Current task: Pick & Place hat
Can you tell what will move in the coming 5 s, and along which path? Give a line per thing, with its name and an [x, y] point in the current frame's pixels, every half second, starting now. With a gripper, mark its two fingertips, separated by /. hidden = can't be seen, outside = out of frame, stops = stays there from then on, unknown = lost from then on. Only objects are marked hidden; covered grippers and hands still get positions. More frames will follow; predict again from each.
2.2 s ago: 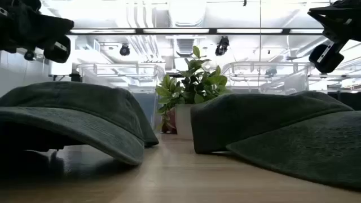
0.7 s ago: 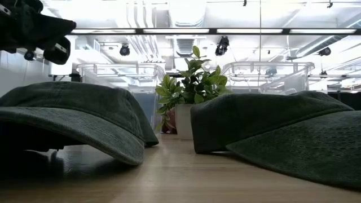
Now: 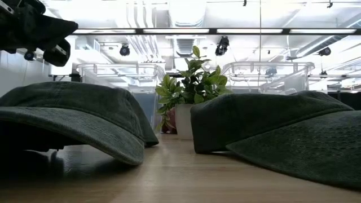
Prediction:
dark green baseball cap: [290, 137] [290, 137] [290, 137] [284, 133] [278, 130] [269, 135] [268, 135] [257, 125] hidden hidden hidden

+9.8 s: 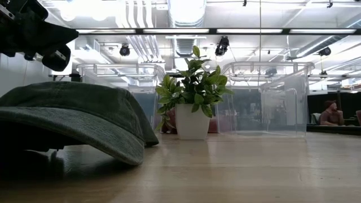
dark green baseball cap: hidden [240, 11] [243, 37] [243, 37] [243, 38] [243, 38] [243, 38] [243, 38] [242, 41] [246, 60] [256, 89]
right gripper: outside [274, 2]/[274, 6] [281, 20]/[280, 24] [282, 19]/[282, 23] [284, 19]/[284, 23] [284, 19]/[284, 23] [284, 19]/[284, 23] [284, 19]/[284, 23] [281, 22]/[281, 26] [281, 17]/[279, 24] [284, 5]/[278, 18]

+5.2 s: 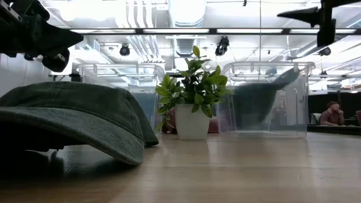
dark green baseball cap: [259, 100] [261, 109] stops
left gripper: [83, 36]/[82, 39] [83, 35]/[82, 39] [81, 15]/[80, 16] [79, 0]/[78, 1] [78, 0]/[78, 2] stops
right gripper: [285, 0]/[277, 15] outside outside outside [307, 0]/[307, 5] outside outside outside [35, 20]/[60, 78] [31, 40]/[57, 101] [26, 65]/[53, 130]

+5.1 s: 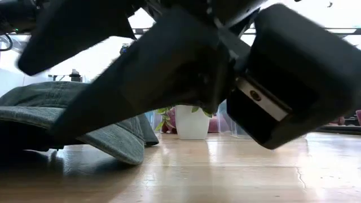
faded green baseball cap: [71, 120] [71, 120] [56, 116] [60, 71] [72, 26] [90, 49] [98, 82] [96, 85] [94, 88] stops
right gripper: [25, 70]/[52, 135] [0, 90]/[0, 149] [31, 113]/[31, 125] outside outside outside outside outside outside outside outside

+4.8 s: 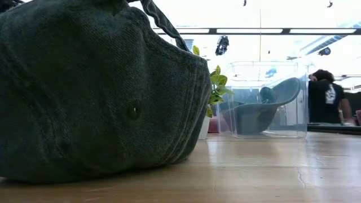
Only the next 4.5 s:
faded green baseball cap: [93, 90] [93, 90] [93, 90] [97, 93] [100, 95] hidden hidden hidden hidden hidden

